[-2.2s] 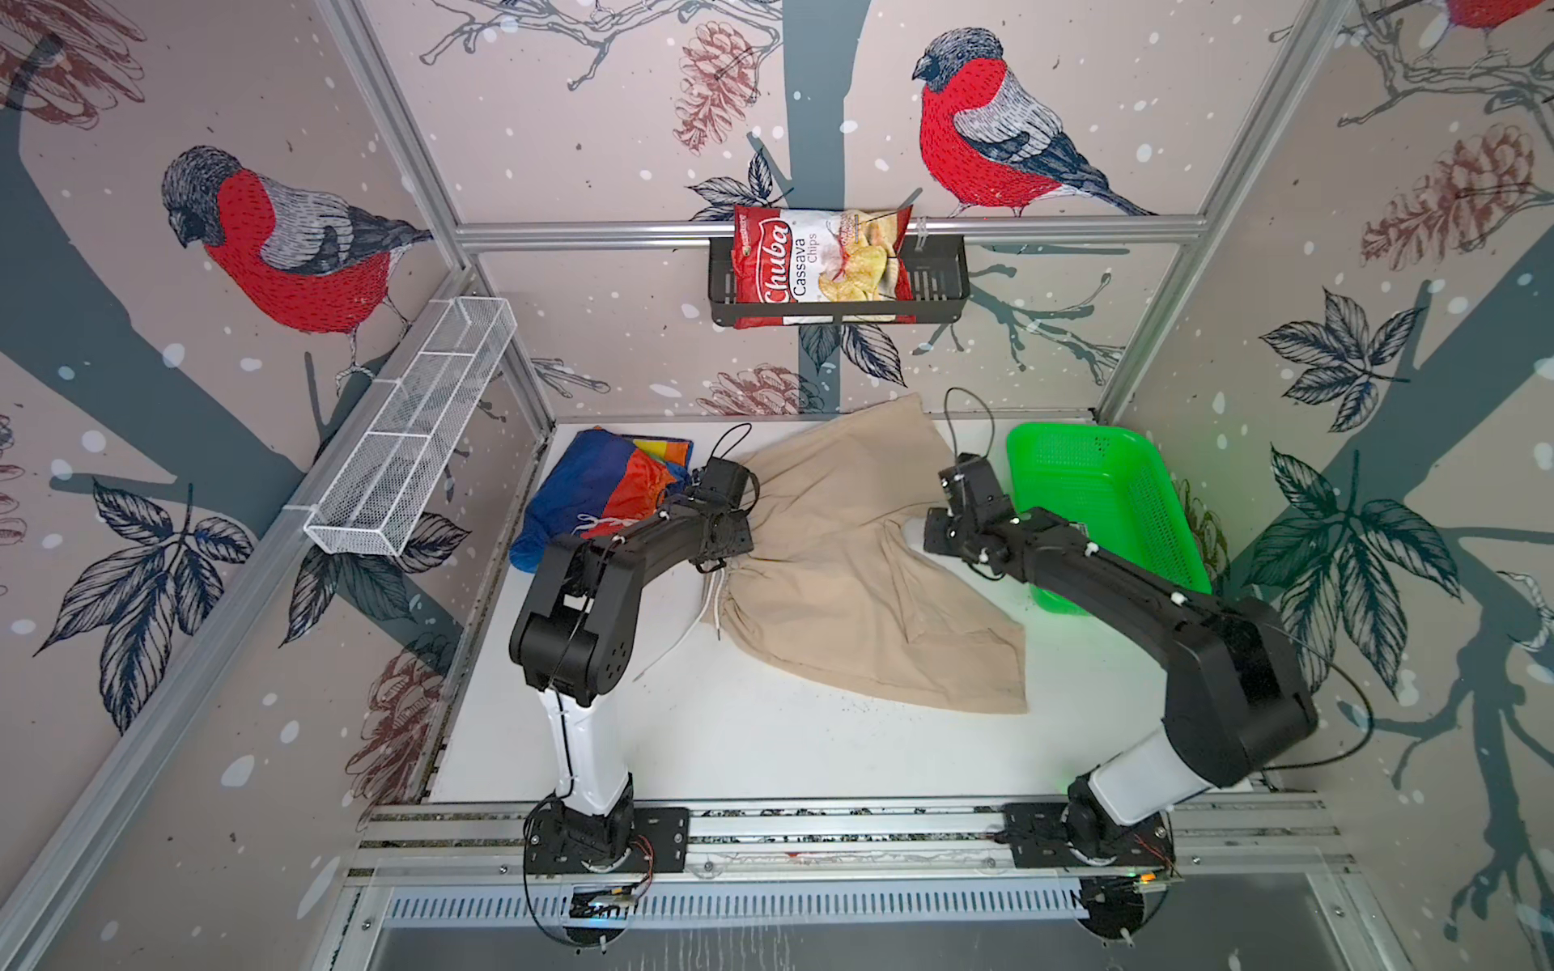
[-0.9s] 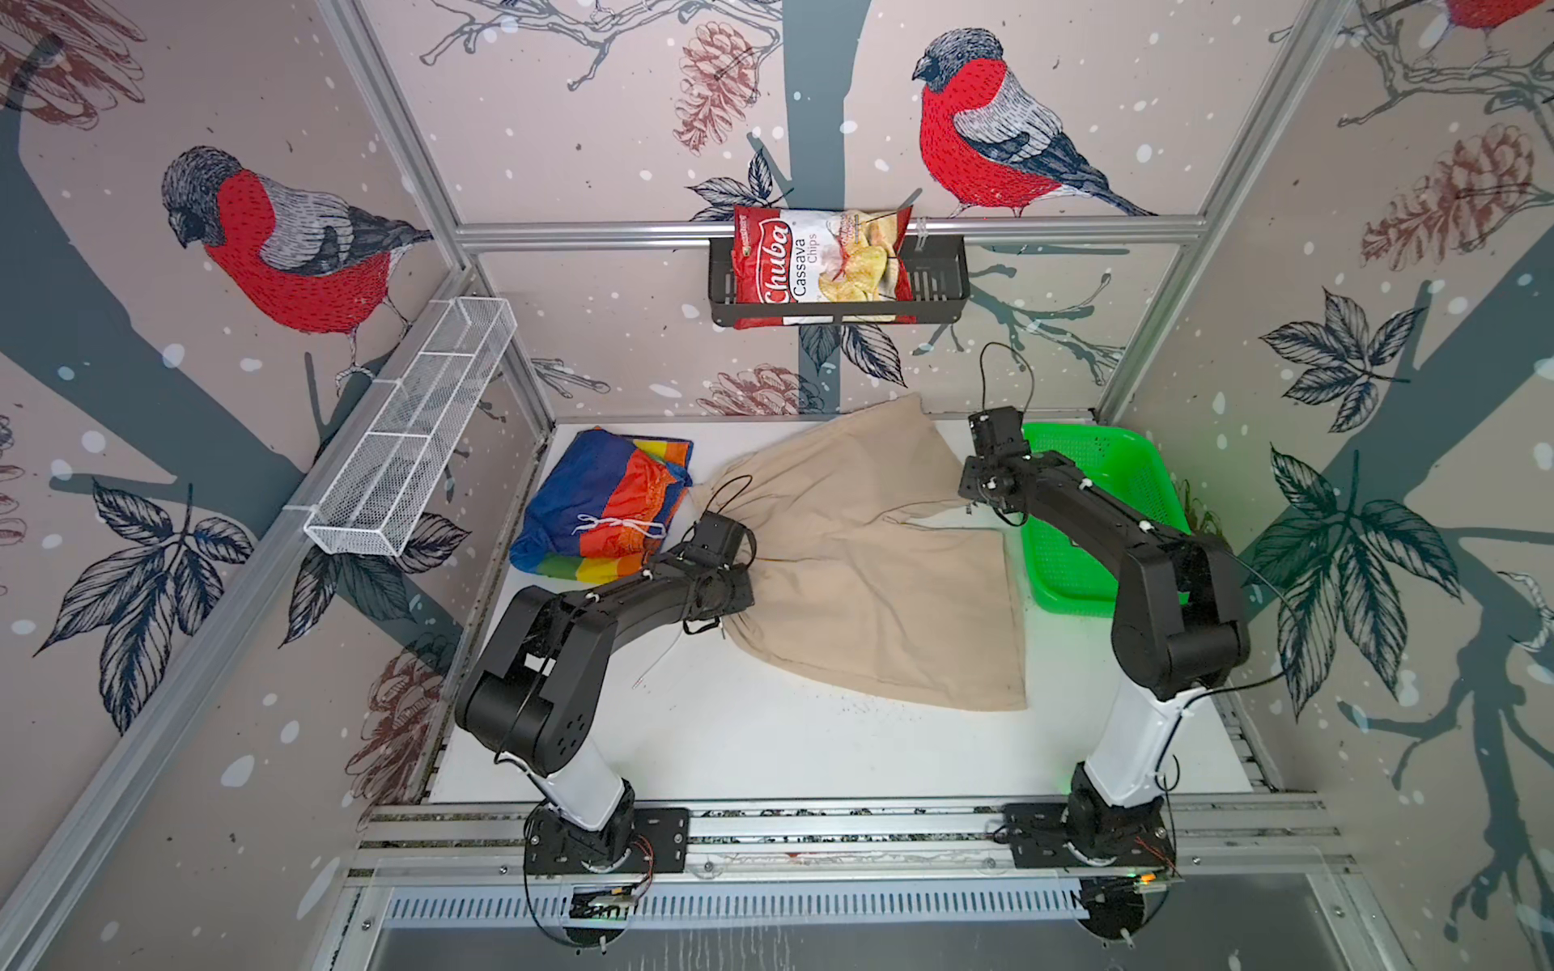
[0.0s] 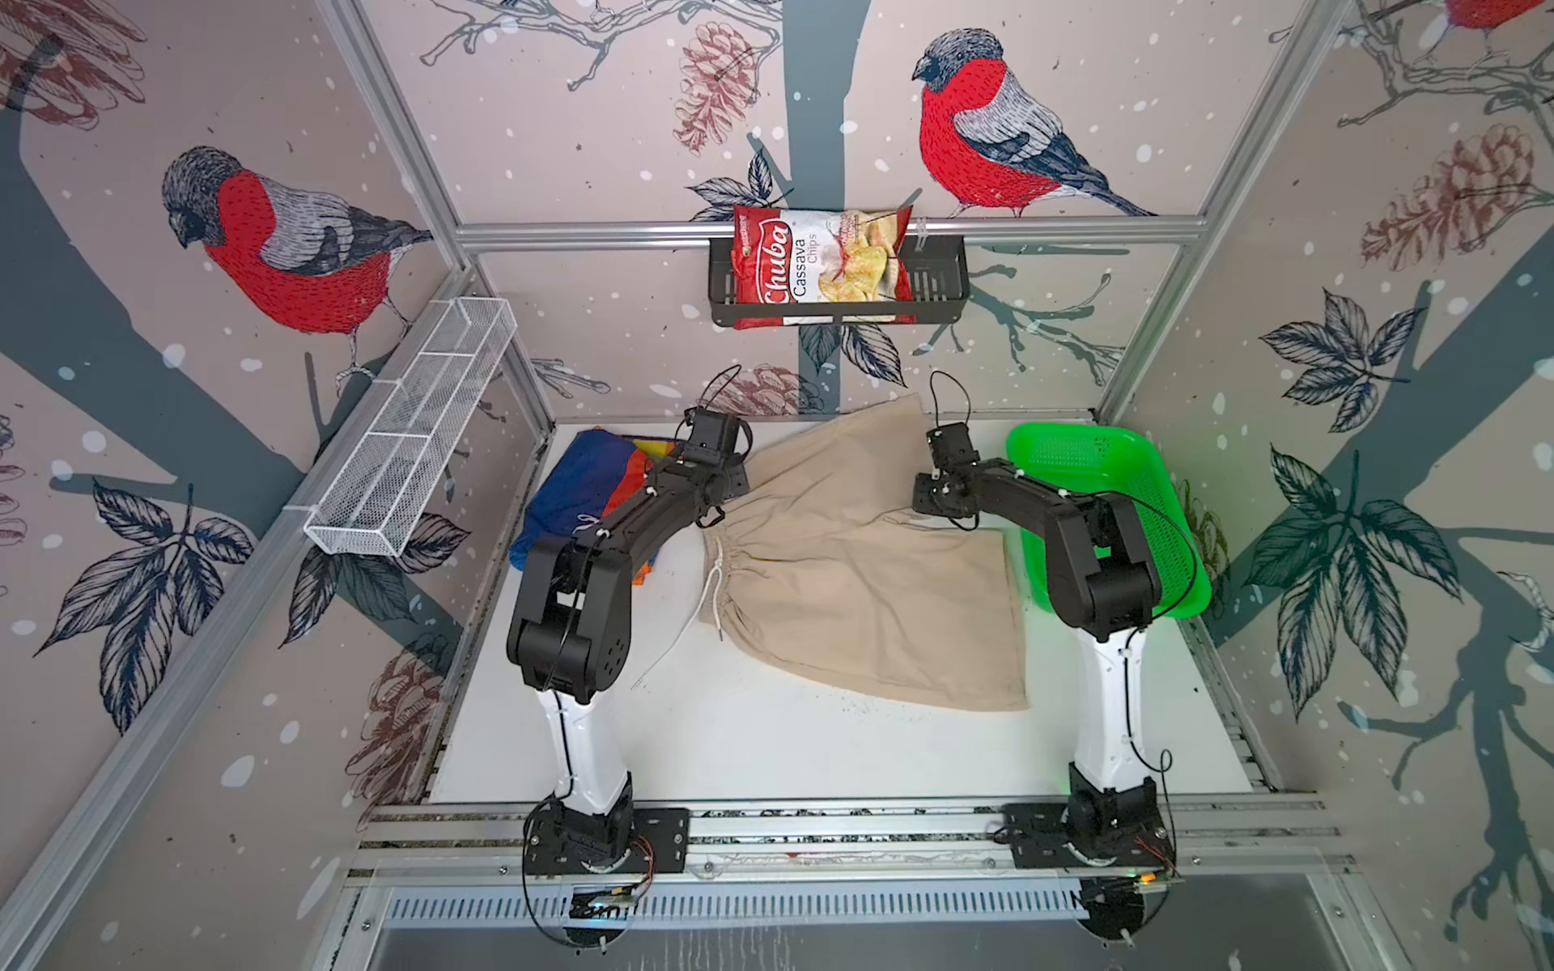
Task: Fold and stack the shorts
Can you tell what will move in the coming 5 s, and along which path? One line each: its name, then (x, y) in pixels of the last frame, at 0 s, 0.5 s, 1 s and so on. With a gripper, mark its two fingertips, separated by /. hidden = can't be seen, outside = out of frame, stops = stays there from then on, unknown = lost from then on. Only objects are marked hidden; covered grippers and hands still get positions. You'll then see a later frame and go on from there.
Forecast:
beige shorts: (872, 563) (874, 568) (875, 573) (877, 578) (869, 572) (855, 563) (843, 569) (833, 612) (819, 640) (806, 659) (793, 661)
robot's left gripper: (706, 480)/(736, 473) (688, 505)/(719, 495) (692, 495)/(726, 484) (700, 494)/(735, 481) (720, 490)/(732, 484) (723, 444)/(724, 443) (695, 470)/(696, 469) (664, 522)/(665, 522) (643, 561)/(644, 560) (645, 535)/(646, 534) (639, 543)/(641, 542)
robot's right gripper: (919, 499)/(938, 502) (932, 532)/(945, 535) (944, 455)/(965, 461) (940, 436)/(970, 444) (933, 429)/(942, 432) (947, 411)/(948, 412) (965, 445)/(966, 445) (951, 622)/(952, 622) (944, 703)/(945, 703) (893, 784)/(893, 783) (869, 804)/(908, 781)

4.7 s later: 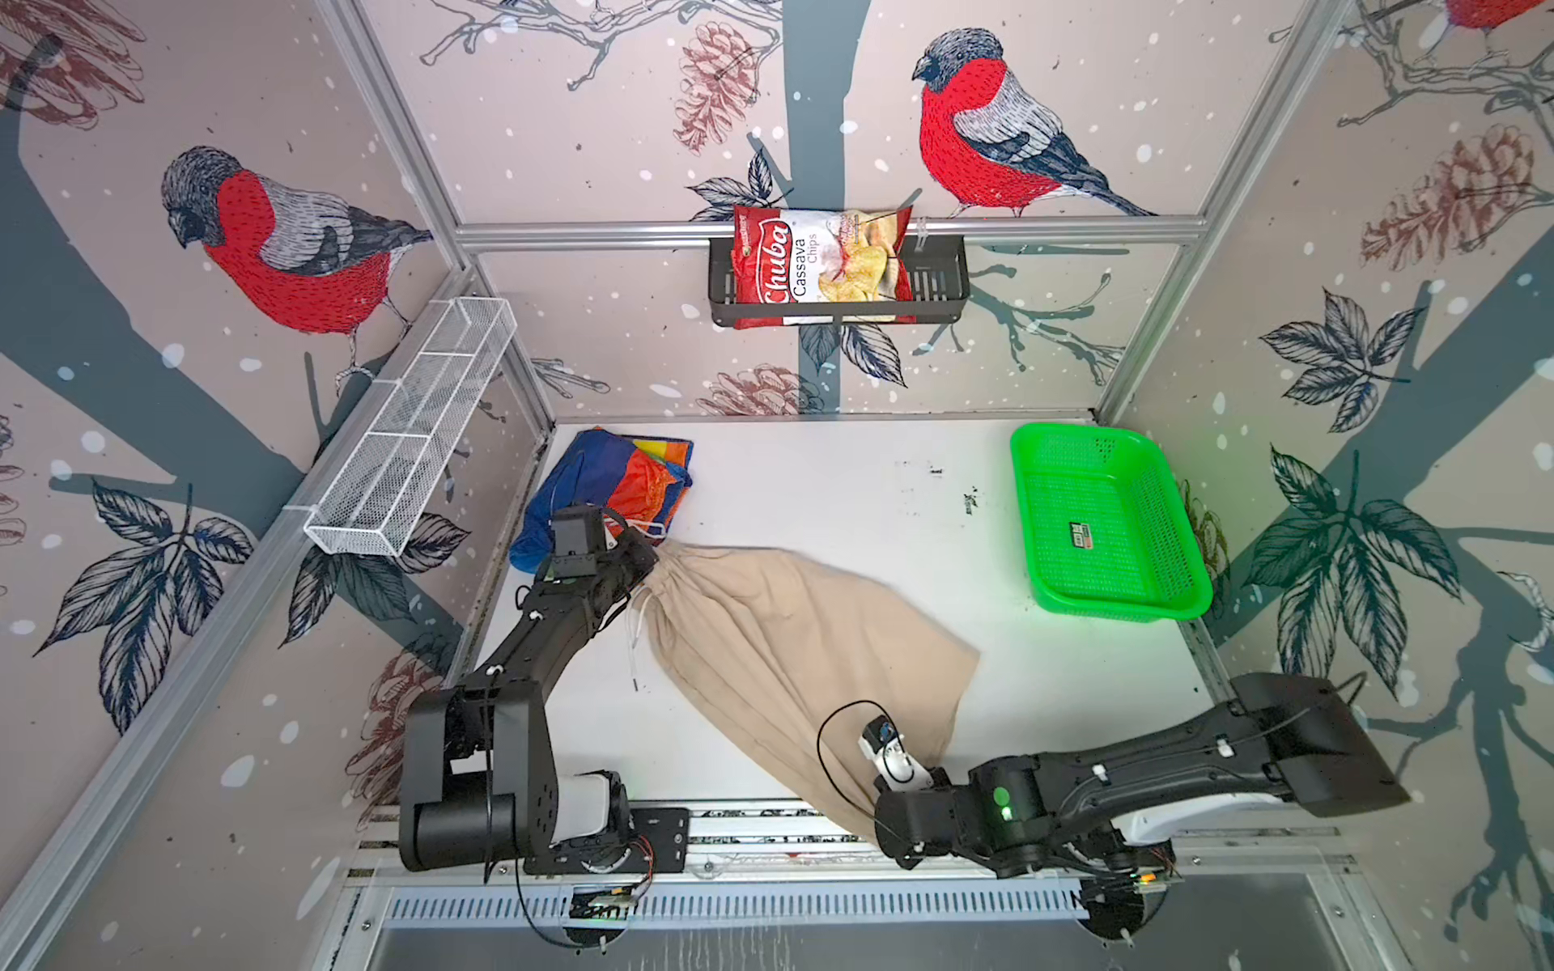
beige shorts: (801, 665) (793, 661) (802, 651) (821, 613) (833, 590) (835, 585) (837, 588) (838, 595) stops
robot's left gripper: (646, 549)/(648, 548) (646, 552)/(647, 551) (653, 571)/(654, 570) (673, 561)/(673, 560) (678, 549)/(679, 548) (678, 550)/(679, 549) (665, 525)/(665, 524) (655, 591)/(665, 579) (658, 545)/(661, 542) (715, 579)/(716, 578) (687, 620)/(688, 620)
robot's right gripper: (883, 813)/(886, 810) (872, 747)/(910, 736) (920, 675)/(932, 678) (922, 552)/(923, 553) (950, 533)/(982, 544) (942, 617)/(949, 620) (1006, 555)/(1007, 555) (983, 666)/(1007, 682) (970, 603)/(976, 605) (897, 655)/(898, 655) (904, 670)/(906, 671)

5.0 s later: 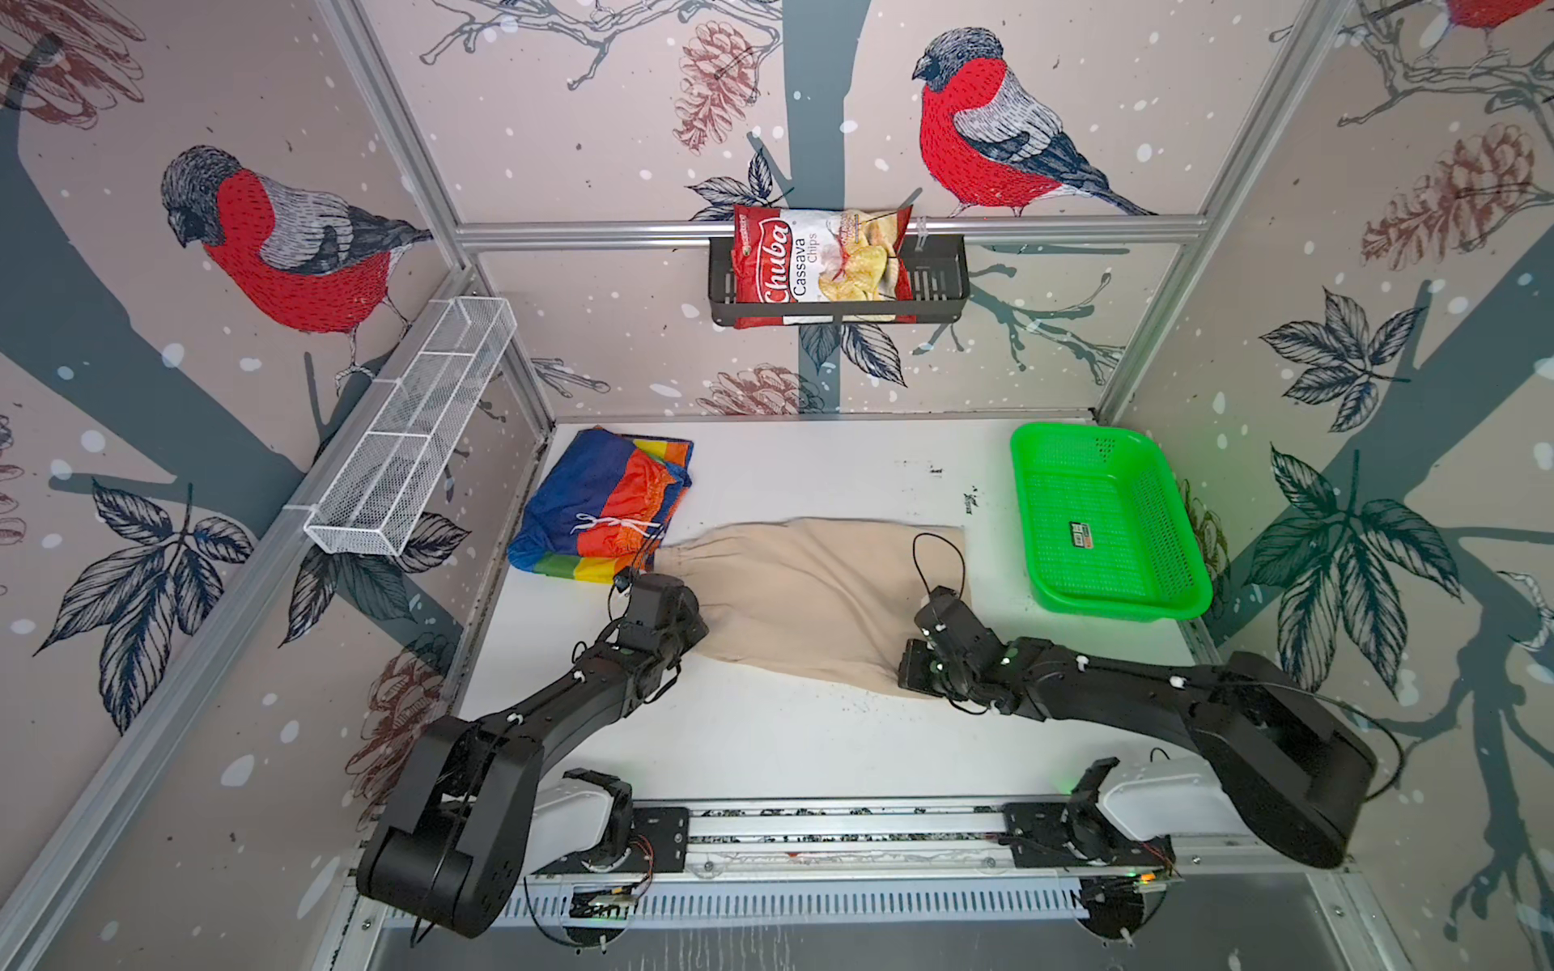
beige shorts: (833, 602) (836, 602) (838, 602) (840, 601) (847, 599) (855, 597) (847, 597) (835, 597) (821, 600) (802, 609) (804, 607)
robot's left gripper: (687, 620)/(688, 620) (700, 610)/(701, 609) (637, 567)/(672, 544) (582, 589)/(632, 550) (607, 609)/(648, 573) (653, 613)/(690, 577) (696, 618)/(721, 588) (711, 577)/(714, 574) (693, 556)/(698, 554) (687, 531)/(692, 528) (679, 536)/(684, 534)
robot's right gripper: (904, 670)/(906, 671) (943, 609)/(949, 611) (766, 617)/(812, 594) (680, 653)/(724, 610) (716, 609)/(717, 608) (745, 625)/(747, 624) (744, 632)/(745, 631) (736, 628)/(761, 614) (807, 640)/(808, 640) (771, 611)/(776, 610) (904, 558)/(928, 567)

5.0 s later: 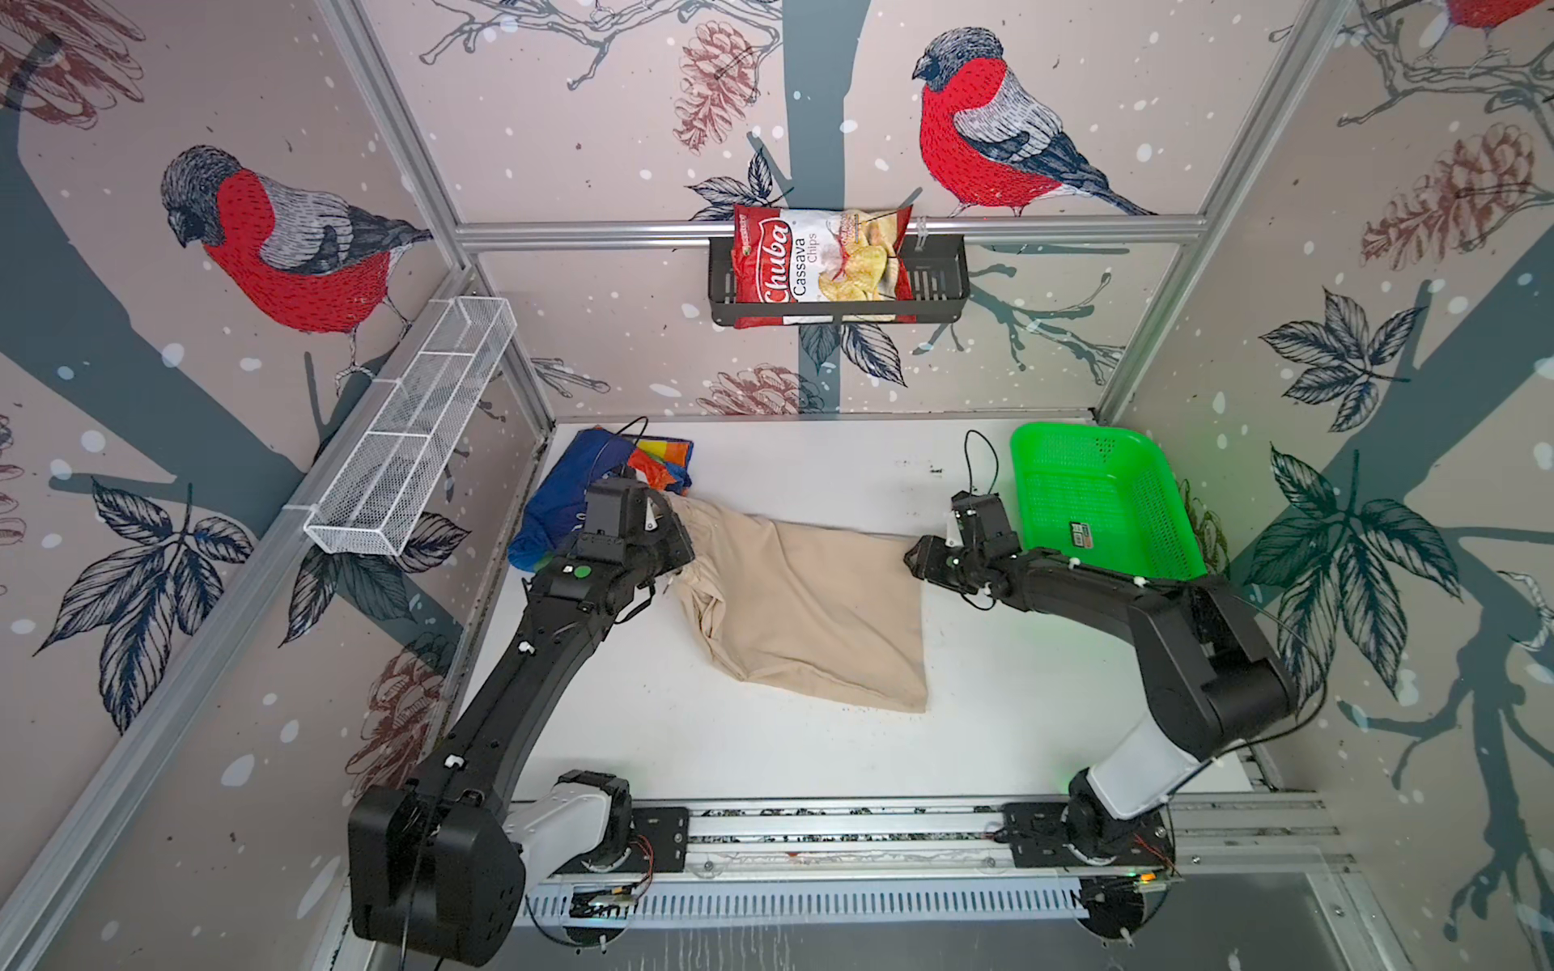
beige shorts: (804, 607) (809, 604) (821, 600) (822, 600) (812, 598) (810, 593) (812, 588) (822, 586) (832, 586) (839, 588) (845, 590)
robot's left gripper: (679, 536)/(684, 534) (680, 540)/(685, 538) (676, 545)/(681, 543) (662, 564)/(667, 562) (673, 534)/(678, 531) (687, 526)/(693, 524) (706, 504)/(711, 503) (743, 498)/(749, 497) (772, 503)/(778, 503) (836, 532)/(841, 532) (860, 547)/(870, 545)
robot's right gripper: (904, 558)/(928, 567) (899, 547)/(915, 554) (938, 549)/(939, 550) (953, 534)/(966, 540) (872, 538)/(889, 540) (777, 544)/(778, 545) (781, 549)/(783, 550) (876, 634)/(881, 634) (907, 661)/(908, 661) (897, 654)/(898, 654) (892, 651)/(893, 652)

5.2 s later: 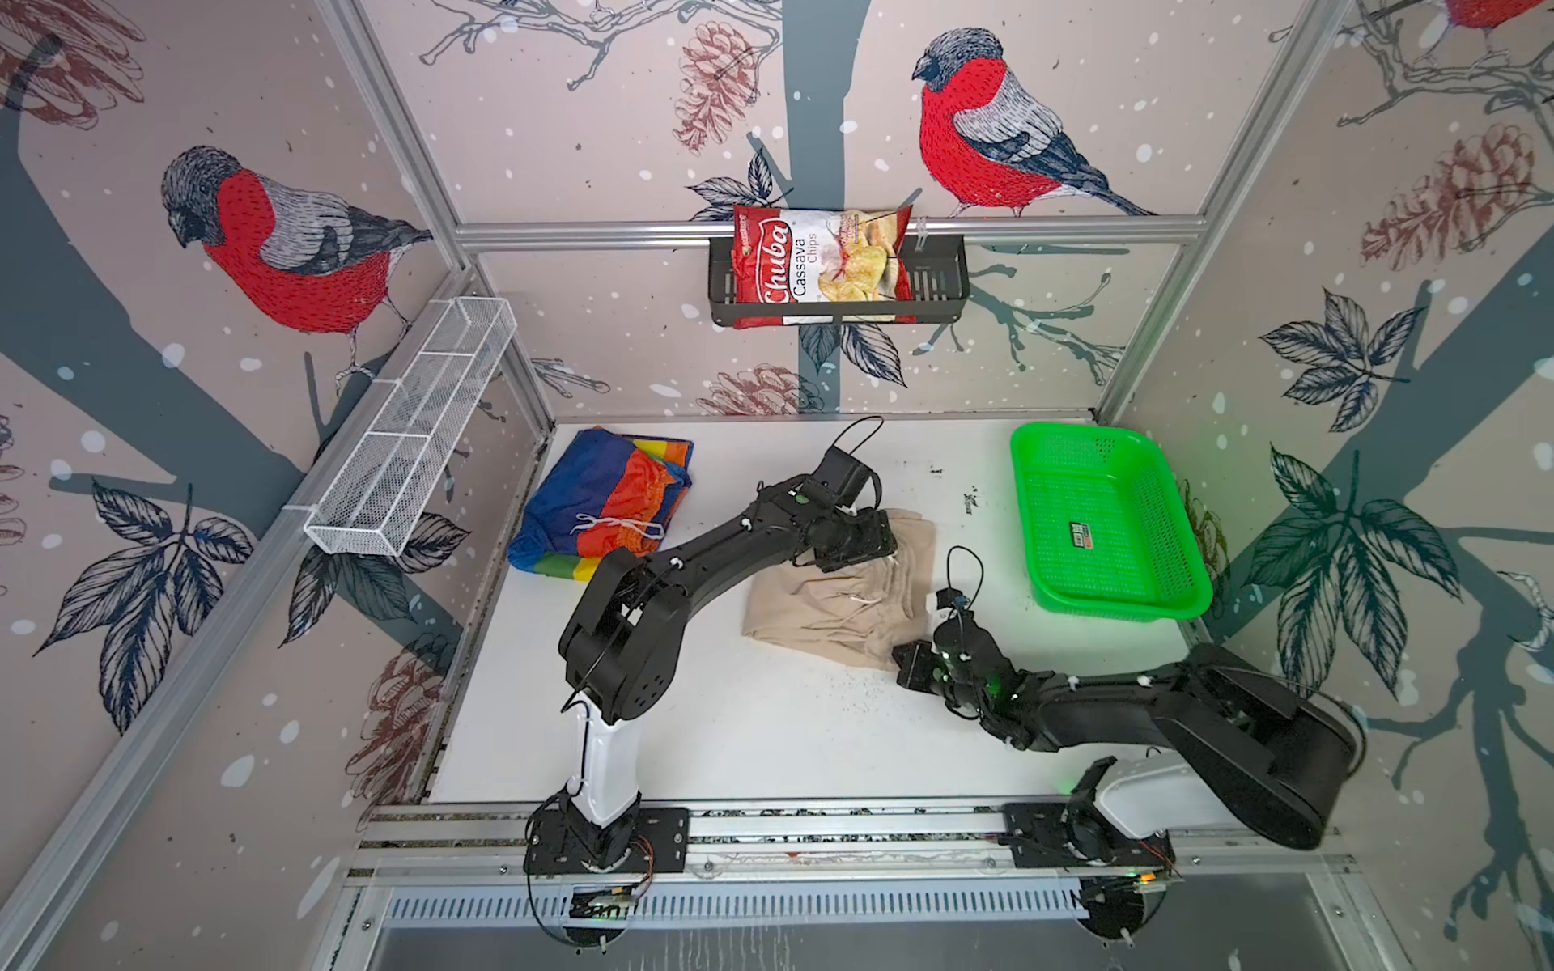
beige shorts: (845, 590) (847, 590) (845, 583) (845, 581) (845, 580) (845, 580) (853, 580) (854, 575) (822, 551) (766, 526) (728, 511)
robot's left gripper: (857, 557)/(896, 545) (847, 520)/(866, 514) (763, 584)/(791, 575) (756, 611)/(782, 602) (748, 599)/(783, 587) (759, 593)/(792, 581) (776, 573)/(804, 563) (793, 567)/(795, 567) (765, 524)/(766, 523) (703, 501)/(705, 501) (655, 510)/(656, 509)
robot's right gripper: (895, 653)/(895, 653) (970, 602)/(987, 613) (899, 568)/(910, 572) (897, 570)/(899, 571) (907, 527)/(921, 530) (916, 560)/(929, 563) (906, 564)/(919, 567) (905, 564)/(917, 567) (913, 560)/(925, 563) (915, 564)/(927, 567) (914, 575)/(925, 579)

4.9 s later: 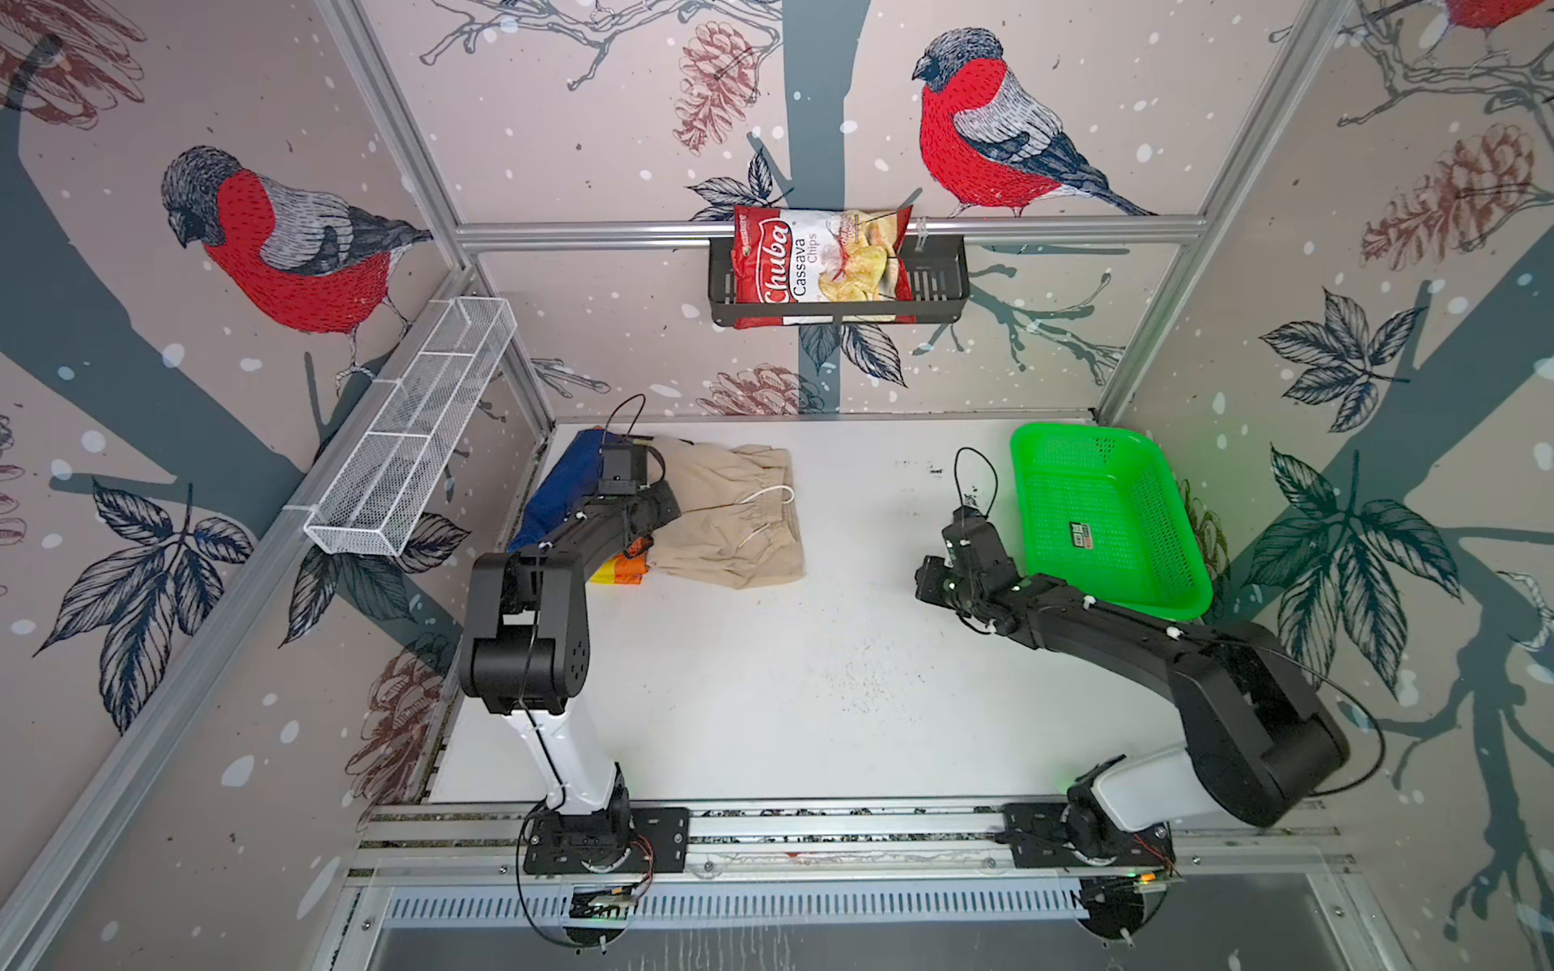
beige shorts: (724, 512) (748, 505) (770, 502) (695, 494) (716, 497) (778, 494) (761, 489) (744, 484) (723, 492) stops
rainbow shorts: (600, 505) (600, 505) (600, 505) (601, 506) (621, 511) (684, 515) (681, 516) (678, 517) (671, 522) stops
robot's left gripper: (659, 506)/(660, 506) (693, 527)/(694, 527) (703, 494)/(705, 494) (624, 485)/(626, 484) (650, 526)/(652, 526) (725, 494)/(727, 494) (741, 422)/(743, 421) (709, 432)/(710, 431) (663, 490)/(664, 489) (670, 529)/(671, 528) (684, 468)/(685, 467)
robot's right gripper: (916, 574)/(928, 577) (909, 574)/(918, 576) (916, 577)/(925, 580) (916, 581)/(925, 583) (918, 577)/(926, 580) (933, 570)/(941, 573) (948, 593)/(956, 596) stops

